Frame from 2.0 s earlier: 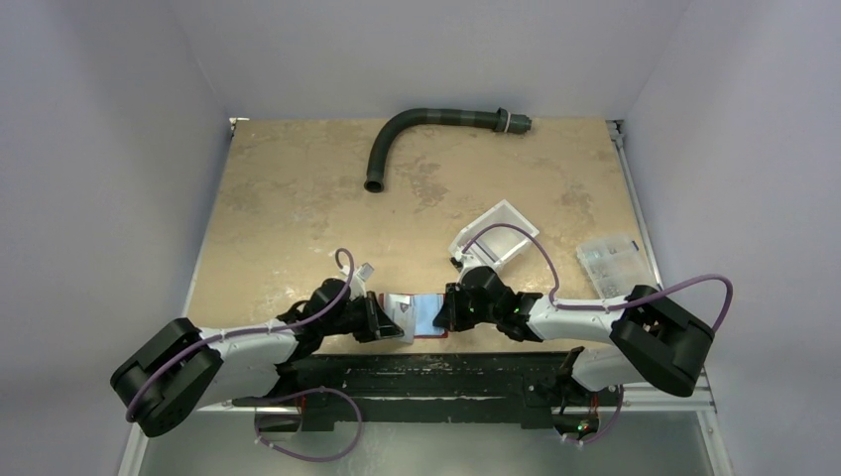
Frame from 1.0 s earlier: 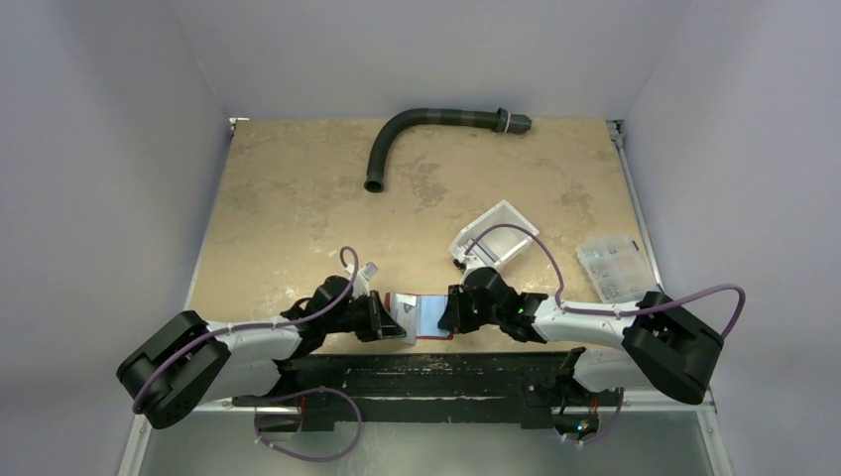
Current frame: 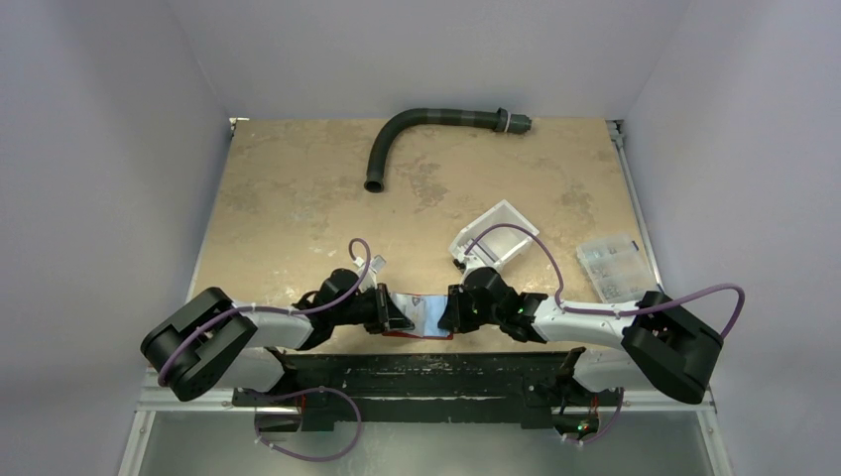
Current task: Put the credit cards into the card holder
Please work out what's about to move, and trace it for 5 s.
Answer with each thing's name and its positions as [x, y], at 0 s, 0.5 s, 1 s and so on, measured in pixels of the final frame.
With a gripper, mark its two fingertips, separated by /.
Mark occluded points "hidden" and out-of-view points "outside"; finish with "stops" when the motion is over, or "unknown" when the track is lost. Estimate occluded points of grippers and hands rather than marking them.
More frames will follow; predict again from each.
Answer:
robot's left gripper: [413, 324]/[413, 324] [415, 317]/[415, 317] [414, 316]/[414, 316] [410, 312]/[411, 312] [410, 318]/[411, 318] [411, 324]/[412, 324] [413, 324]/[414, 324] [415, 319]/[416, 318] [413, 321]/[417, 320] [409, 312]/[432, 311] [408, 312]/[438, 317]

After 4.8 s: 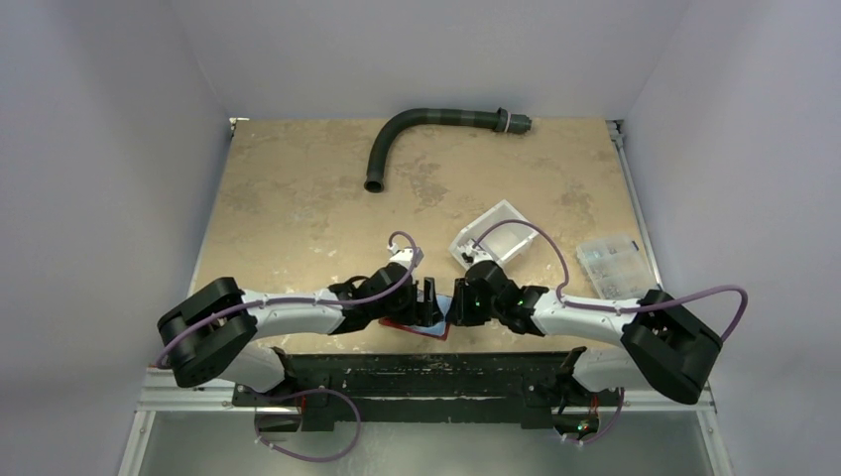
robot's left gripper: [417, 313]/[442, 317] [397, 310]/[428, 315] [406, 311]/[435, 320] [404, 317]/[435, 327] [414, 321]/[443, 330] [408, 315]/[438, 323] [416, 319]/[428, 322] [411, 322]/[419, 323] stops
robot's right gripper: [445, 318]/[450, 318] [444, 317]/[447, 316] [440, 320]/[443, 319] [442, 315]/[445, 315] [439, 314]/[442, 313] [449, 313]/[457, 312] [434, 312]/[439, 312] [432, 317]/[439, 317] stops

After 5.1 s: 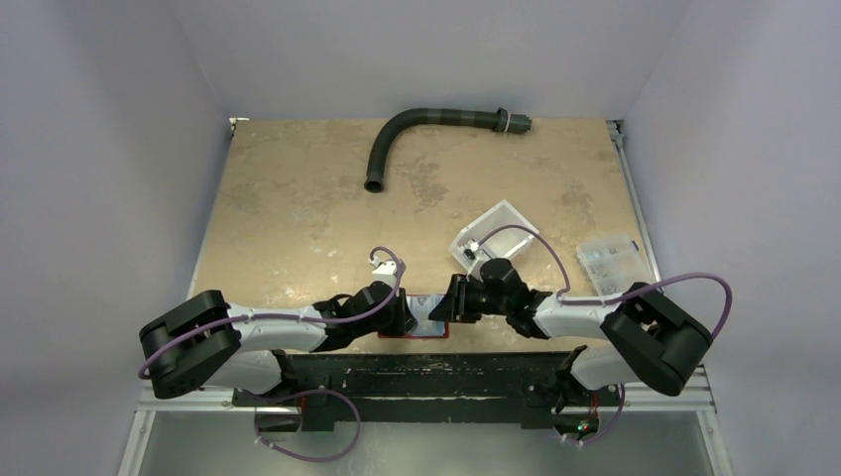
silver credit card: [427, 316] [427, 317] [423, 316] [419, 314] [410, 314] [406, 316] stops
robot's left gripper: [414, 322]/[417, 322] [414, 322]/[416, 322] [414, 322]/[416, 322] [414, 323]/[416, 323] [410, 327]/[414, 327] [382, 321]/[397, 322] [391, 304]/[413, 306] [401, 319]/[425, 323] [408, 321]/[428, 329] stops
robot's right gripper: [428, 317]/[434, 317] [429, 321]/[434, 323] [427, 321]/[434, 323] [417, 315]/[421, 316] [408, 316]/[412, 317] [403, 317]/[409, 318] [425, 287]/[437, 286] [468, 236]/[495, 231] [464, 258]/[486, 249] [462, 259]/[481, 251] [465, 256]/[471, 253]

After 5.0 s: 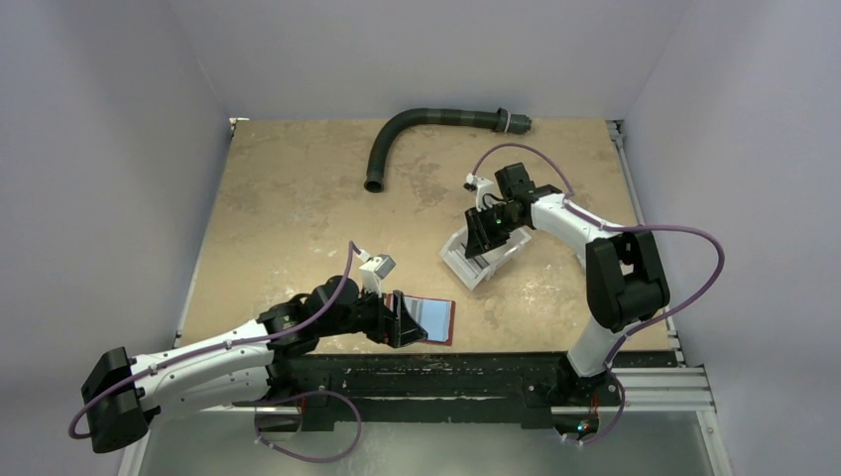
silver credit card: hidden hidden hidden hidden hidden hidden hidden hidden hidden [464, 251] [444, 259]
robot's left gripper: [407, 325]/[426, 333] [407, 326]/[427, 334] [410, 325]/[430, 332] [414, 326]/[434, 332] [432, 298]/[447, 298] [445, 287]/[451, 286] [455, 286]/[459, 286] [461, 283]/[465, 283] [465, 278]/[471, 278] [440, 281]/[458, 283] [419, 274]/[430, 273]
robot's right gripper: [466, 256]/[471, 253] [476, 249]/[476, 249] [482, 242]/[482, 242] [462, 257]/[484, 250] [457, 262]/[473, 257] [457, 263]/[471, 258] [462, 258]/[466, 256] [475, 245]/[475, 245] [487, 226]/[487, 226] [485, 233]/[485, 233] [457, 255]/[457, 255]

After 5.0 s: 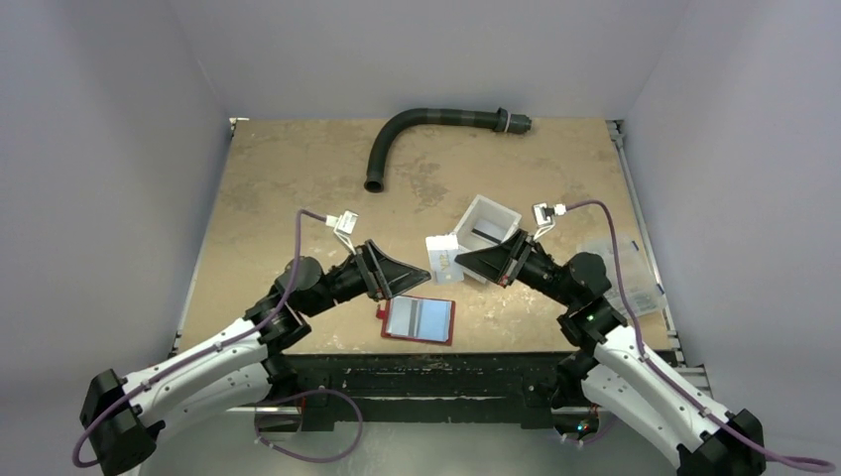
silver credit card: [444, 259] [438, 257] [440, 270] [443, 288] [443, 293] [444, 295] [441, 302] [434, 316] [430, 326] stops
robot's left gripper: [418, 274]/[429, 273] [431, 267]/[432, 267] [435, 284]/[436, 285] [436, 299]/[437, 299] [435, 305]/[435, 305] [419, 287]/[438, 292] [404, 306]/[408, 307] [396, 315]/[396, 315] stops
robot's right gripper: [458, 255]/[458, 255] [450, 254]/[450, 254] [440, 284]/[441, 282] [443, 305]/[443, 303] [444, 306]/[444, 304] [444, 294]/[444, 294] [442, 310]/[442, 310] [439, 328]/[439, 328] stops

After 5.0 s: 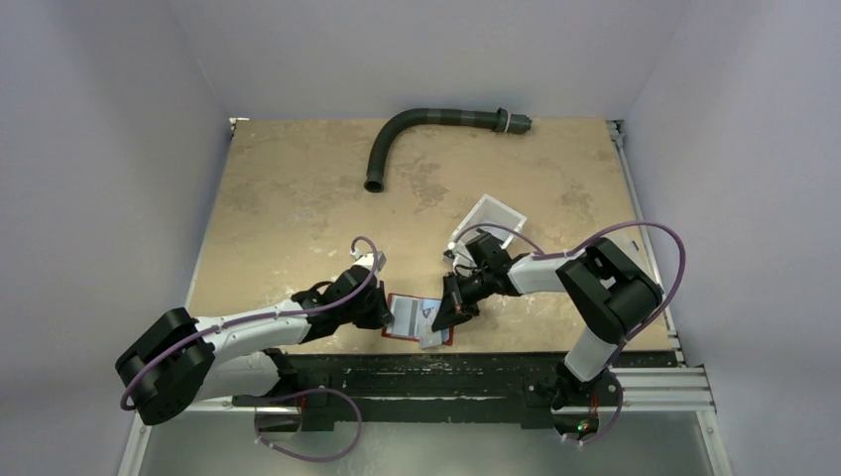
silver credit card: [431, 323] [425, 319] [423, 315] [420, 312] [424, 310] [428, 307] [440, 287] [473, 275] [487, 262] [474, 280] [442, 309]
robot's right gripper: [434, 327]/[434, 327] [429, 319]/[429, 319] [428, 313]/[428, 313] [423, 310]/[423, 310] [426, 304]/[426, 304] [432, 311]/[432, 311] [432, 299]/[433, 299] [473, 280]/[474, 280] [486, 284]/[486, 285] [482, 280]/[483, 280] [440, 316]/[440, 316]

